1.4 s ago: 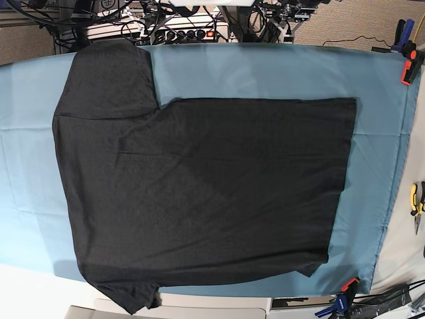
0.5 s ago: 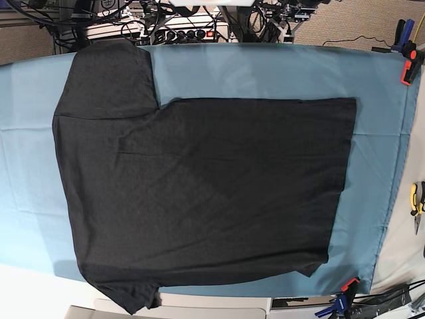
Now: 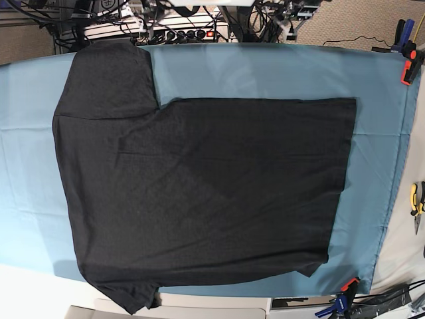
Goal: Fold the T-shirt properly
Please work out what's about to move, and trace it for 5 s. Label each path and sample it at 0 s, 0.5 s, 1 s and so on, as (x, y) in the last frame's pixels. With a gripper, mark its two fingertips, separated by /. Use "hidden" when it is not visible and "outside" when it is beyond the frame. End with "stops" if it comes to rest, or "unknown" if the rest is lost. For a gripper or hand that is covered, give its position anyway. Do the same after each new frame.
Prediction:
robot's left gripper: (284, 13)/(283, 13) outside (324, 7)/(324, 6) (355, 79)/(354, 79) (334, 74)/(334, 74) (328, 81)/(327, 81) (330, 81)/(324, 78) stops
robot's right gripper: (161, 10)/(159, 10) outside (66, 15)/(64, 15) (39, 59)/(37, 58) (67, 55)/(66, 54) (62, 75)/(57, 73) (84, 73)/(72, 65) (80, 81)/(71, 71) (56, 93)/(48, 83) (47, 104)/(42, 93) (60, 100)/(55, 88)

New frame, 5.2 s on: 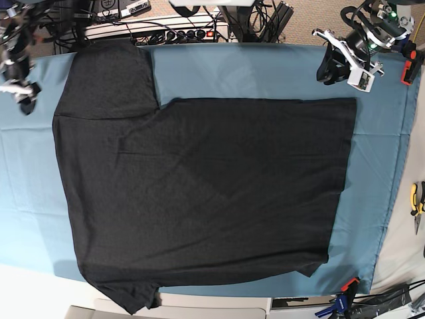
robot's left gripper: (328, 83)/(323, 80) (326, 82)/(320, 79) (327, 81)/(321, 78) (327, 81)/(321, 78) (327, 82)/(321, 79) (327, 86)/(321, 83) (327, 86)/(321, 83) (327, 88)/(322, 86) (342, 103)/(332, 105) (380, 105)/(371, 108) (375, 106)/(367, 109)
robot's right gripper: (39, 110)/(32, 99) (36, 110)/(28, 99) (55, 103)/(50, 91) (112, 105)/(105, 96) (101, 93)/(92, 85) (104, 82)/(94, 76) (117, 81)/(106, 77) (124, 64)/(123, 63) (128, 63)/(127, 63) stops

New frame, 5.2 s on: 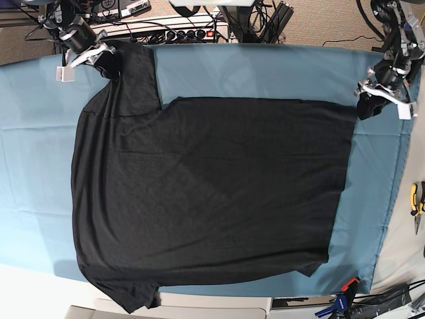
black T-shirt: (201, 184) (201, 184) (201, 184) (201, 183) (201, 177) (199, 165) (198, 150) (197, 137) (198, 136) (198, 141) (196, 156)
robot's left gripper: (374, 114)/(366, 117) (352, 119)/(345, 122) (344, 118)/(339, 120) (342, 110)/(341, 110) (349, 99)/(348, 99) (345, 73)/(344, 73) (359, 63)/(359, 63) (357, 45)/(356, 45) (356, 46)/(355, 46) (357, 58)/(356, 58) (370, 97)/(369, 97)
robot's right gripper: (129, 63)/(128, 63) (129, 63)/(128, 63) (129, 63)/(128, 63) (129, 64)/(128, 64) (103, 42)/(102, 42) (76, 31)/(74, 31) (68, 21)/(67, 21) (69, 2)/(68, 2) (70, 9)/(69, 9) (67, 63)/(65, 63) (41, 111)/(39, 111)

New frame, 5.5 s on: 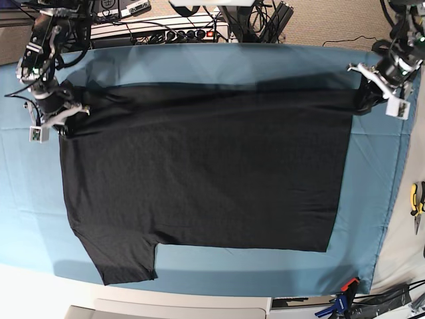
robot's left gripper: (362, 110)/(361, 109) (355, 129)/(354, 129) (360, 139)/(359, 139) (360, 141)/(359, 141) (371, 144)/(357, 141) (373, 135)/(358, 132) (371, 126)/(356, 123) (370, 127)/(355, 124) (370, 127)/(355, 124) (374, 127)/(359, 125) (355, 120)/(341, 120)
robot's right gripper: (74, 129)/(73, 128) (69, 141)/(68, 141) (65, 140)/(63, 139) (65, 140)/(63, 139) (62, 139)/(50, 135) (28, 122)/(19, 113) (38, 103)/(30, 95) (58, 109)/(54, 101) (72, 110)/(66, 103) (70, 104)/(70, 104) (70, 104)/(69, 104)

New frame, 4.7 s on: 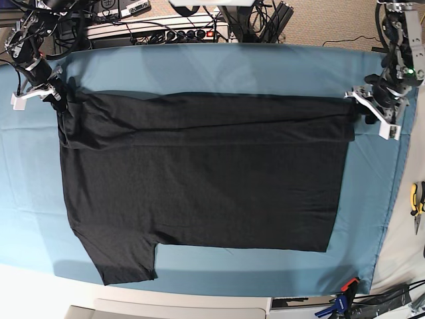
black T-shirt: (195, 175) (195, 175) (195, 175) (193, 164) (192, 153) (191, 141) (191, 131) stops
robot's left gripper: (370, 124)/(355, 123) (353, 120)/(339, 120) (348, 119)/(346, 119) (358, 114)/(356, 114) (355, 92)/(354, 92) (360, 67)/(358, 67) (364, 70)/(359, 70) (367, 70)/(359, 70) (383, 94)/(373, 91) (413, 137)/(403, 135) outside/(420, 153)
robot's right gripper: (70, 105)/(69, 104) (70, 104)/(69, 104) (69, 105)/(68, 104) (59, 92)/(58, 91) (49, 70)/(48, 70) (46, 60)/(45, 60) (42, 62)/(41, 61) (43, 63)/(35, 59) outside outside (8, 224)/outside

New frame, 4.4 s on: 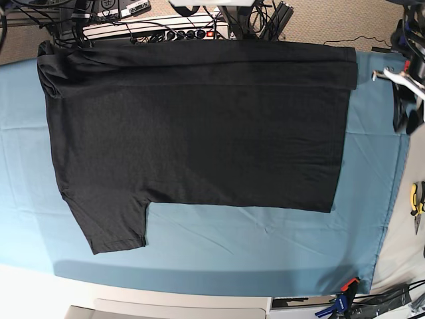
robot's left gripper: (410, 129)/(400, 128) (424, 160)/(414, 157) outside (416, 192)/(409, 192) (378, 213)/(370, 212) (368, 207)/(360, 206) (349, 196)/(341, 194) (355, 204)/(345, 204) (348, 200)/(339, 201) (351, 196)/(342, 198) (332, 200)/(324, 202)
robot's right gripper: outside (8, 211)/outside (42, 245)/(33, 238) (82, 232)/(72, 225) (77, 222)/(67, 215) (82, 207)/(72, 201) (83, 207)/(74, 202) (80, 210)/(70, 204) (78, 211)/(67, 206) (67, 204)/(56, 199) (68, 200)/(57, 195)

